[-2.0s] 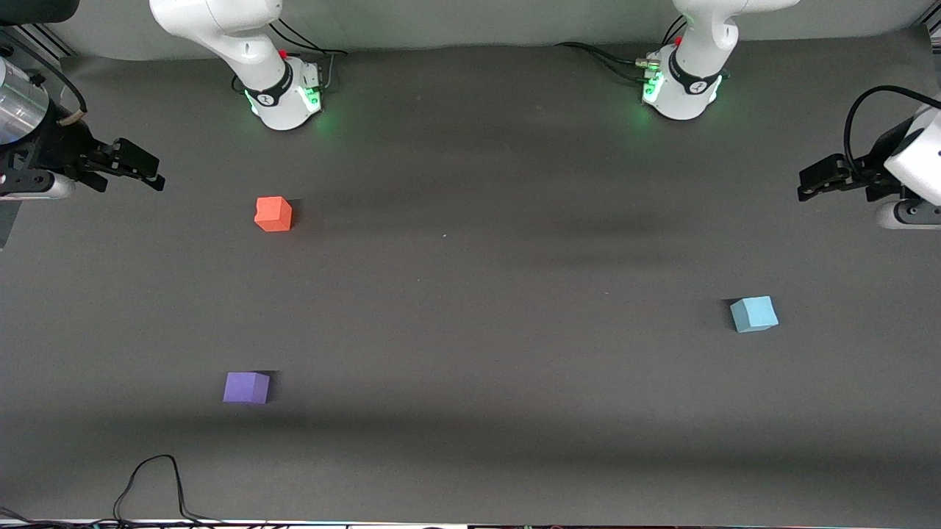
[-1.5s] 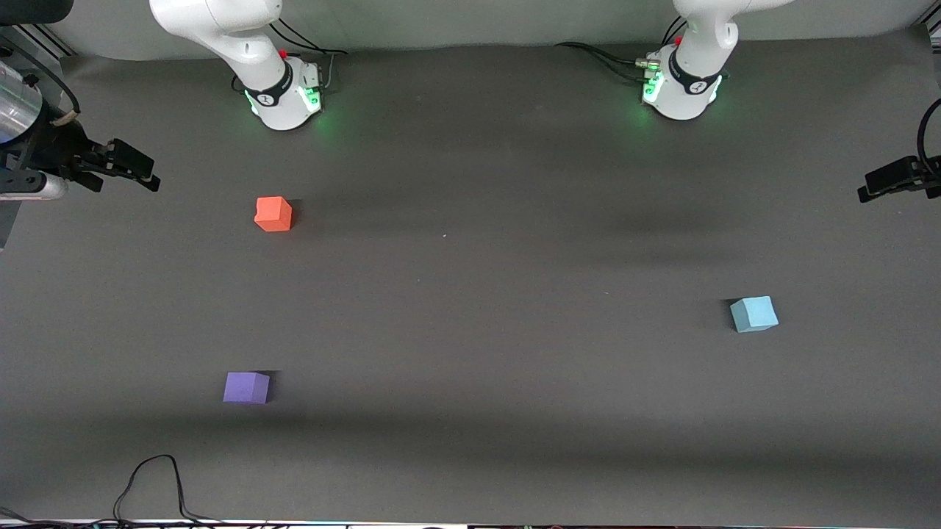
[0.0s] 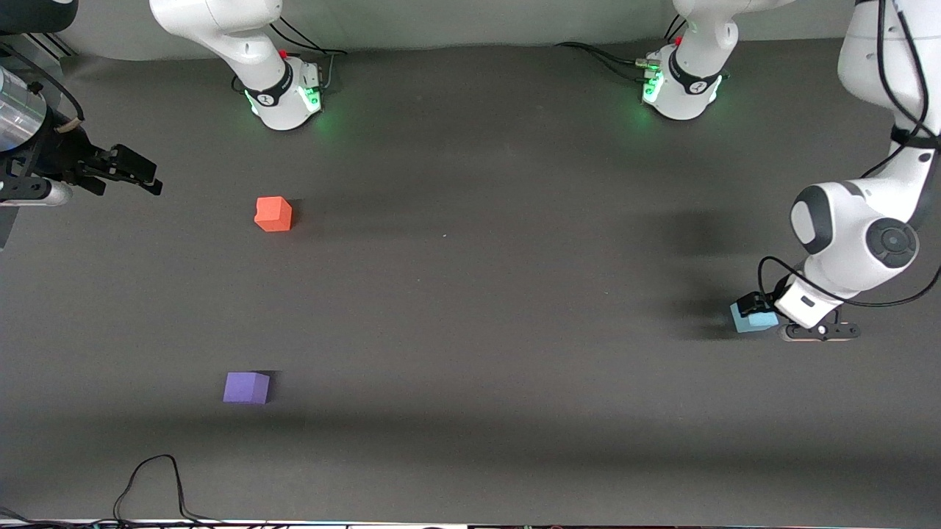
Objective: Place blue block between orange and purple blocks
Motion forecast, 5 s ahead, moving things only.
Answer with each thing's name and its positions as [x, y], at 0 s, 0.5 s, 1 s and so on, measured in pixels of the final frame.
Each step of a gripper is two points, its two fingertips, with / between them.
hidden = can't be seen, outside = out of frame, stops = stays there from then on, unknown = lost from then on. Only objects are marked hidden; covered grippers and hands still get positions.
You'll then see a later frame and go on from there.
light blue block: [754, 313] [754, 313] [761, 310] [794, 289] hidden hidden hidden hidden hidden hidden hidden
robot's left gripper: [744, 314]/[786, 313] [738, 318]/[769, 318] [748, 320]/[772, 320] [772, 290]/[801, 290] [599, 267]/[628, 265] [460, 240]/[485, 239] [433, 234]/[455, 235] [435, 242]/[455, 243] [439, 252]/[460, 252] [456, 282]/[478, 279] [453, 278]/[475, 276]
robot's right gripper: [106, 190]/[158, 190] [107, 191]/[159, 190] [108, 191]/[160, 191] [110, 191]/[162, 191] [111, 191]/[162, 191] [111, 191]/[163, 191] [113, 191]/[165, 191] [113, 193]/[165, 192] [126, 202]/[178, 201] [158, 202]/[211, 198] [162, 203]/[214, 200]

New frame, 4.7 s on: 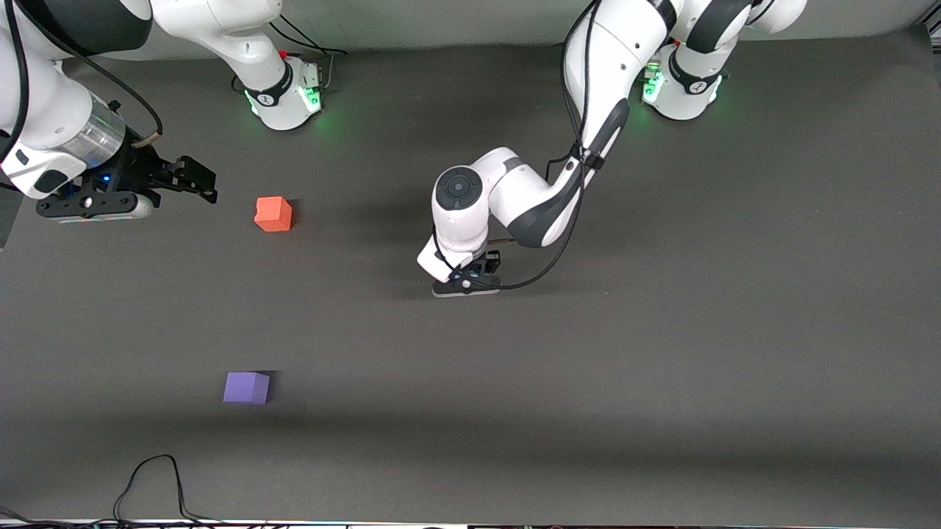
robot's left gripper: [453, 279]/[476, 277] [453, 278]/[475, 276] [455, 277]/[478, 275] [432, 244]/[453, 243] [436, 256]/[473, 253] [507, 302]/[551, 292] [666, 299]/[717, 289] [768, 259]/[823, 255] [780, 234]/[838, 231] [789, 219]/[849, 217] [786, 218]/[846, 217]
robot's right gripper: [161, 202]/[213, 199] [163, 204]/[215, 200] [163, 204]/[215, 201] [163, 205]/[215, 201] [164, 206]/[216, 203] [210, 208]/[262, 205] [386, 227]/[432, 220] [424, 253]/[464, 245] stops

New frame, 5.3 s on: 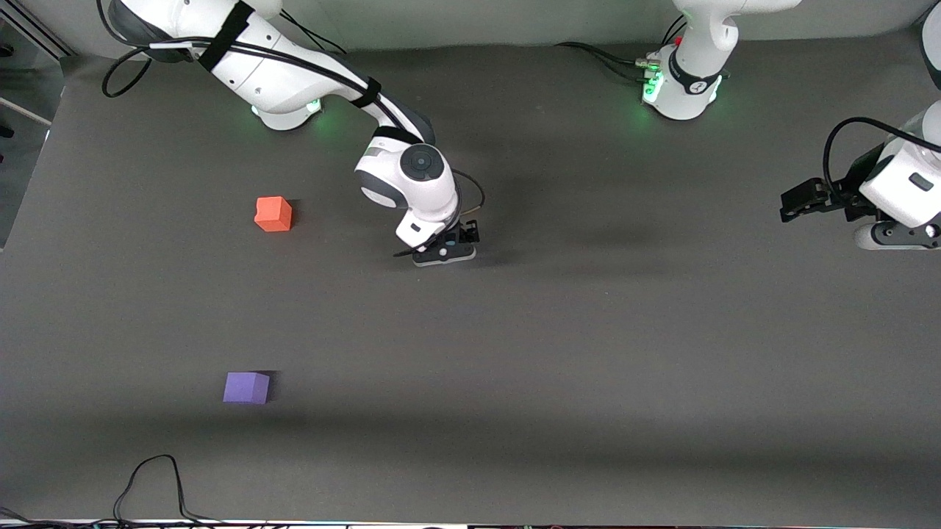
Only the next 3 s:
robot's right gripper: [433, 252]/[465, 248] [426, 261]/[447, 259] [306, 291]/[331, 292] [239, 296]/[261, 298] [252, 296]/[272, 297] [248, 296]/[276, 297] [188, 290]/[230, 293]

